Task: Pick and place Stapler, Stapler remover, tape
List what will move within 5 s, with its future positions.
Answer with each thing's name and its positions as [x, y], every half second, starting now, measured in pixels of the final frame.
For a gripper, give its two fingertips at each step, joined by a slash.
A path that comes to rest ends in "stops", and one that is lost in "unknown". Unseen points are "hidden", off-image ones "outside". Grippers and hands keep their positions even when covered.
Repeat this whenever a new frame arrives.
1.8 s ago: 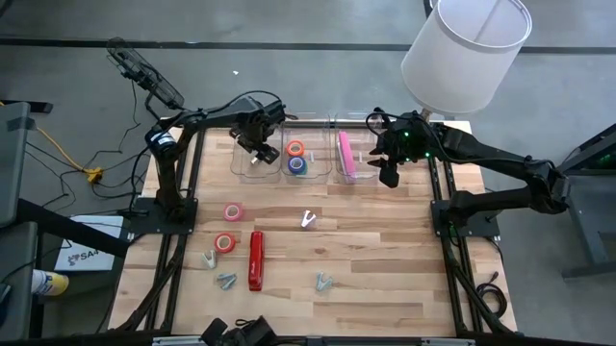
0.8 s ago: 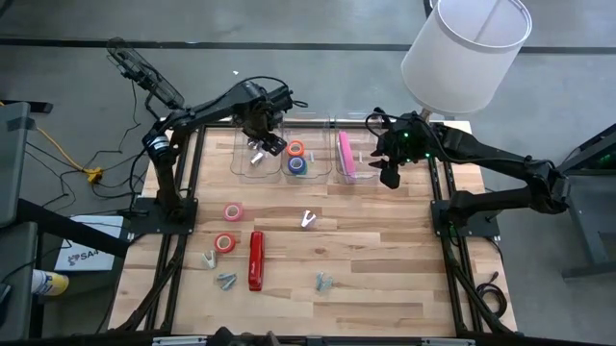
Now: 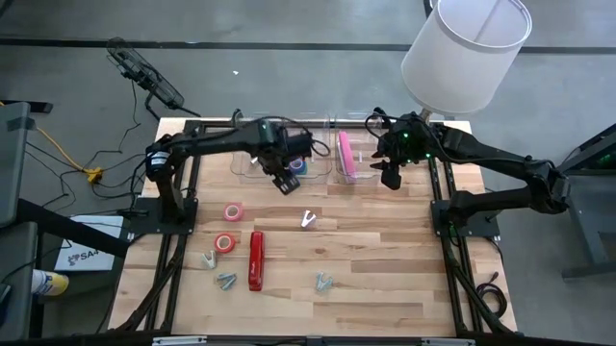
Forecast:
robot's left gripper: [274, 169]/[281, 179] [286, 181]/[297, 193] [295, 205]/[309, 217] [298, 214]/[312, 226] [311, 210]/[324, 222] [312, 211]/[322, 226] [309, 210]/[318, 225] [311, 212]/[316, 223] [312, 215]/[314, 220] [305, 215]/[308, 219] [300, 208]/[302, 213]
robot's right gripper: [370, 166]/[371, 158] [374, 170]/[375, 162] [378, 174]/[379, 166] [380, 178]/[381, 171] stops

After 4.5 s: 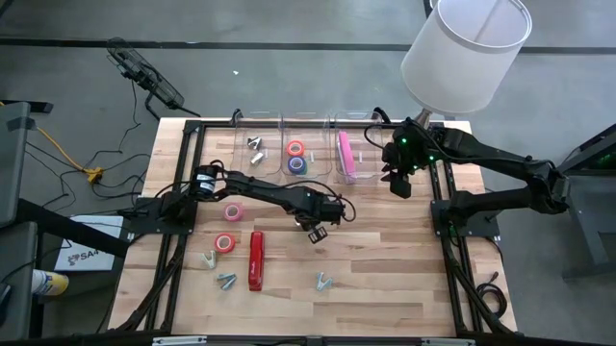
robot's left gripper: [305, 215]/[308, 219] [300, 208]/[302, 213] [286, 190]/[289, 194] [273, 165]/[277, 169] [263, 147]/[267, 150] [263, 139]/[268, 142] [261, 152]/[265, 154] [263, 157]/[267, 159] [264, 157]/[270, 158] [262, 155]/[272, 158] [265, 147]/[277, 151]

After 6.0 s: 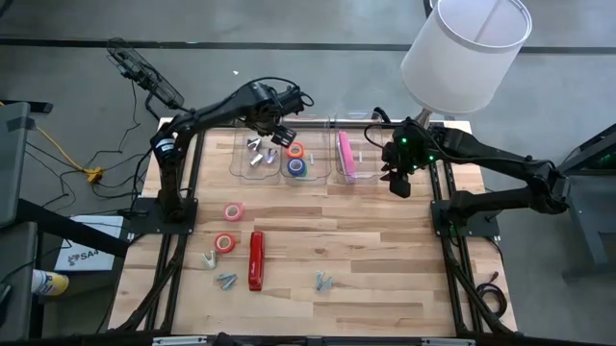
robot's left gripper: [260, 129]/[273, 137] [270, 141]/[282, 151] [278, 161]/[290, 171] [281, 181]/[295, 190] [284, 201]/[297, 210] [277, 215]/[290, 225] [280, 235]/[292, 247] [300, 246]/[311, 261] [307, 262]/[319, 279] [308, 275]/[320, 293] [290, 262]/[302, 279]
robot's right gripper: [381, 179]/[381, 172] [380, 179]/[381, 172] [380, 179]/[381, 172] [380, 179]/[381, 172] [380, 179]/[381, 172] [381, 180]/[382, 172] [381, 180]/[382, 172] [381, 180]/[382, 172] [381, 180]/[382, 172] [381, 180]/[382, 172] [379, 201]/[377, 193]

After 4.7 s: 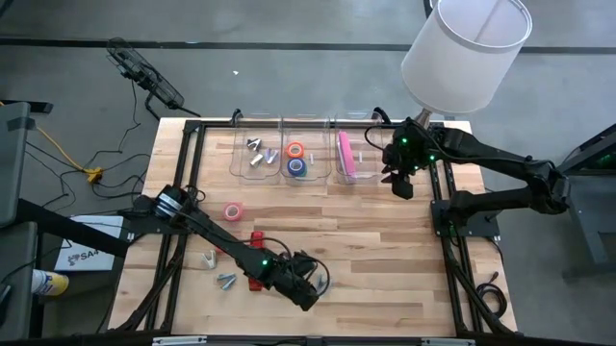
robot's left gripper: [305, 276]/[317, 293] [279, 246]/[293, 264] [269, 237]/[283, 255] stops
robot's right gripper: [381, 182]/[382, 174] [372, 219]/[368, 210] [355, 255]/[347, 244] [344, 281]/[330, 265] [330, 279]/[317, 264] [333, 274]/[320, 259] [327, 276]/[313, 262] [329, 283]/[316, 268] [332, 289]/[317, 275] stops

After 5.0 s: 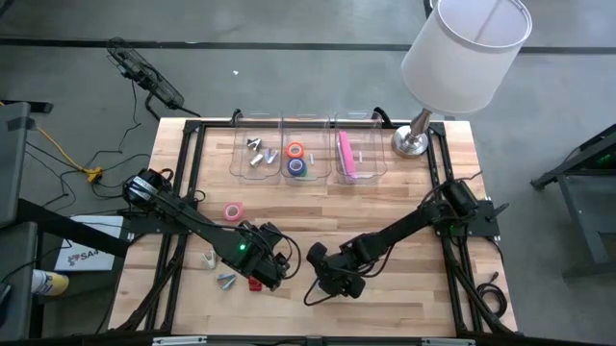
light blue staple remover: [323, 283] [323, 283] [323, 283] hidden hidden hidden [337, 237] [333, 226] [334, 226] [336, 224] [337, 222]
robot's left gripper: [265, 236]/[280, 252] [265, 236]/[280, 252] [265, 236]/[280, 252] [265, 236]/[280, 252] [266, 235]/[282, 251] [272, 232]/[288, 248] [285, 228]/[301, 245] [309, 221]/[324, 239] [324, 215]/[338, 236] [328, 213]/[342, 235] [330, 213]/[343, 234]
robot's right gripper: [331, 286]/[316, 274] [329, 284]/[318, 275] [327, 279]/[321, 273] [329, 268]/[325, 264] [341, 250]/[338, 245] [346, 249]/[343, 244] [344, 234]/[341, 229] [338, 225]/[335, 219] [339, 227]/[336, 220] [344, 223]/[341, 217] [344, 223]/[341, 217]

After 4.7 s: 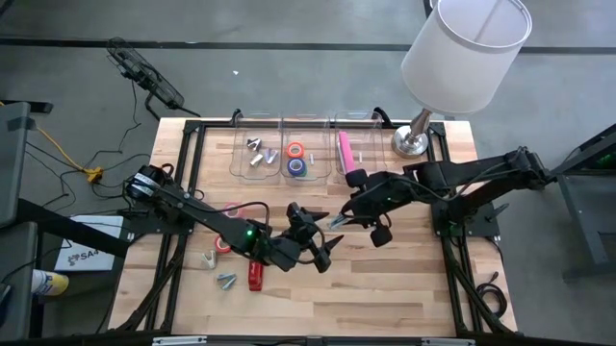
robot's left gripper: [329, 213]/[343, 235] [331, 215]/[342, 232] [333, 217]/[341, 230] [332, 217]/[340, 229] [331, 215]/[340, 227] [332, 216]/[339, 226] [334, 219]/[338, 225] [334, 219]/[338, 224] [326, 202]/[330, 207] [309, 173]/[314, 176] [279, 150]/[283, 153]
robot's right gripper: [344, 222]/[341, 216] [344, 223]/[341, 217] [343, 223]/[340, 217] [342, 224]/[339, 217] [342, 224]/[339, 217] [342, 224]/[339, 217] [342, 224]/[340, 218] [344, 227]/[339, 217] [354, 211]/[351, 197] [368, 192]/[368, 178] [369, 183]/[371, 170]

